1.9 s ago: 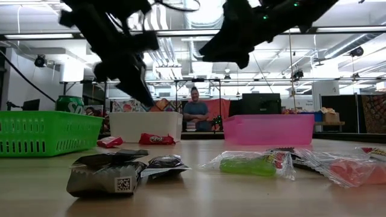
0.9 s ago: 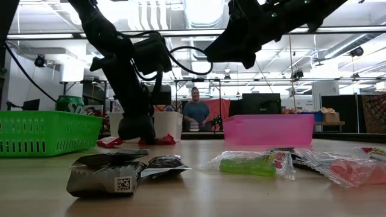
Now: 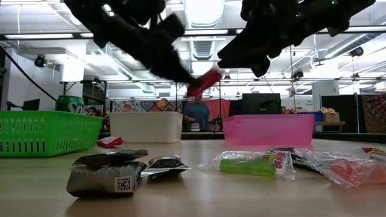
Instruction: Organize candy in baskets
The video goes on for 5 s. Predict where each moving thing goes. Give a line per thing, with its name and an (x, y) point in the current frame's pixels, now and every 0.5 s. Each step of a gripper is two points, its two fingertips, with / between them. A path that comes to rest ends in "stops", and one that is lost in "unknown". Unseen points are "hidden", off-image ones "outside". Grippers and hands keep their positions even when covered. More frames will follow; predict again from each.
red KitKat bar: (204, 83) (237, 74) hidden hidden hidden hidden hidden hidden hidden hidden hidden
dark wrapped chocolate bar: hidden hidden hidden hidden hidden hidden hidden hidden hidden (279, 65) (163, 50)
robot's left gripper: (198, 84)/(198, 84) (231, 75)/(231, 75) (243, 106)/(243, 106) (241, 106)/(243, 106) (220, 59)/(222, 58) (182, 34)/(182, 30) (174, 38)/(175, 34) (174, 39)/(175, 35) (174, 38)/(175, 35) (172, 22)/(172, 18) (141, 4)/outside
robot's right gripper: (219, 56)/(219, 63) outside/(240, 4) outside outside/(248, 8) (279, 48)/(282, 61) (384, 116)/outside outside outside outside (250, 58)/(250, 59) (147, 26)/(148, 27)

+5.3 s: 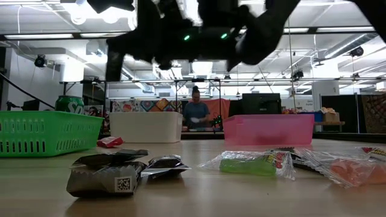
dark wrapped chocolate bar: (115, 64) (86, 86) (84, 100) hidden hidden hidden hidden hidden hidden hidden hidden
pink gummy in clear wrapper: hidden hidden hidden hidden hidden hidden hidden hidden hidden (84, 5) (116, 43)
robot's left gripper: (132, 8)/(131, 3) outside outside outside (2, 18)/(1, 4) outside outside outside outside (50, 11)/(50, 11) (142, 38)/(142, 38)
robot's right gripper: (111, 43)/(112, 44) (86, 64)/(87, 65) (82, 76)/(87, 78) (96, 65)/(102, 67) (168, 23)/(168, 26) (182, 25)/(182, 29) (181, 20)/(180, 23) (181, 18)/(180, 22) (184, 23)/(183, 26) (199, 27)/(197, 31) (242, 42)/(240, 45)

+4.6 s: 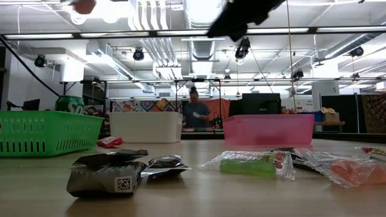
pink gummy in clear wrapper: (84, 5) (124, 52) (137, 90) hidden hidden hidden hidden hidden hidden hidden hidden
robot's left gripper: (86, 2)/(86, 2) (145, 51)/(145, 51) (141, 96)/(141, 96) (136, 100)/(137, 101) (149, 82)/(150, 82) (161, 27)/(160, 20) (160, 14)/(157, 4) (160, 15)/(157, 5) (161, 16)/(159, 7) (165, 20)/(162, 14) (157, 32)/(153, 25)
robot's right gripper: (212, 32)/(210, 36) (243, 41)/(241, 44) (239, 41)/(238, 44) (236, 37)/(235, 41) (242, 36)/(244, 43) (324, 88)/(328, 95) (309, 107)/(313, 112) (290, 127)/(302, 137) (270, 167)/(282, 168) (242, 139)/(243, 139) (282, 119)/(282, 119)

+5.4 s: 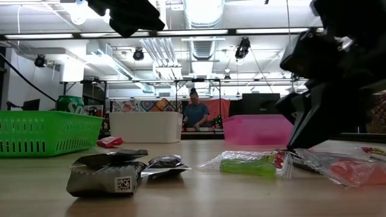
brown and silver chocolate bar: (299, 160) (268, 152) (264, 151) (264, 151) (263, 151) (259, 150) (253, 150) (251, 149) stops
robot's left gripper: (162, 25)/(158, 18) (166, 20)/(162, 12) (186, 49)/(185, 43) (229, 90)/(231, 89) (224, 106)/(224, 106) (212, 94)/(212, 94) (201, 77)/(201, 77) (222, 114)/(222, 114) (241, 144)/(241, 144) (235, 151)/(235, 151) (235, 127)/(235, 127)
robot's right gripper: (288, 150)/(288, 150) (238, 125)/(238, 125) (258, 108)/(258, 108) (270, 124)/(270, 124) (282, 127)/(282, 128) (265, 156)/(266, 156) (236, 110)/(236, 110) (259, 119)/(259, 119) (270, 134)/(271, 135) (267, 135)/(276, 142) (268, 141)/(278, 148)

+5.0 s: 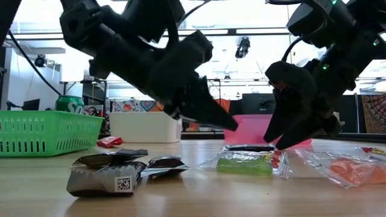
brown and silver chocolate bar: (249, 149) (252, 143) (252, 143) (251, 143) (241, 104) (220, 40) (193, 7) (187, 9) (182, 11) (119, 49) (57, 91)
robot's left gripper: (235, 127)/(235, 127) (228, 152)/(228, 152) (227, 154)/(227, 154) (228, 153)/(228, 153) (225, 121)/(225, 121) (184, 21)/(184, 21) (178, 11)/(176, 6) (181, 13)/outside (178, 5)/(178, 2) (107, 52)/(107, 51) (51, 85)/(51, 85)
robot's right gripper: (268, 141)/(278, 148) (262, 138)/(273, 146) (253, 132)/(263, 141) (247, 144)/(253, 149) (242, 106)/(242, 107) (220, 45)/(220, 46) (194, 12)/(194, 13) (186, 22)/(187, 23) (183, 12)/(184, 20) (192, 1)/(195, 15) (192, 7)/(194, 18)

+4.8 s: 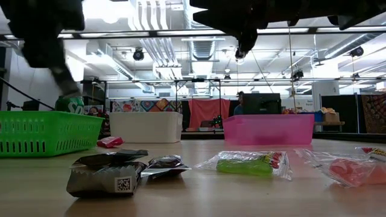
brown and silver chocolate bar: (63, 78) (48, 111) hidden hidden hidden hidden hidden hidden hidden hidden hidden
robot's left gripper: (64, 67)/(64, 67) (53, 102)/(53, 102) (67, 96)/(63, 95) (79, 63)/(73, 60) (99, 33)/(98, 30) (81, 39)/(76, 40) (75, 52)/(70, 54) (81, 45)/(78, 47) (84, 41)/(81, 43) (85, 38)/(83, 40) (86, 37)/(85, 38)
robot's right gripper: (192, 7)/(194, 18) (192, 7)/(194, 18) (193, 21)/(195, 32) (183, 52)/(187, 59) (140, 86)/(148, 87) (117, 113)/(132, 112) (120, 128)/(136, 126) (117, 134)/(133, 133) (115, 135)/(130, 135) (113, 136)/(126, 136) (114, 137)/(127, 137)

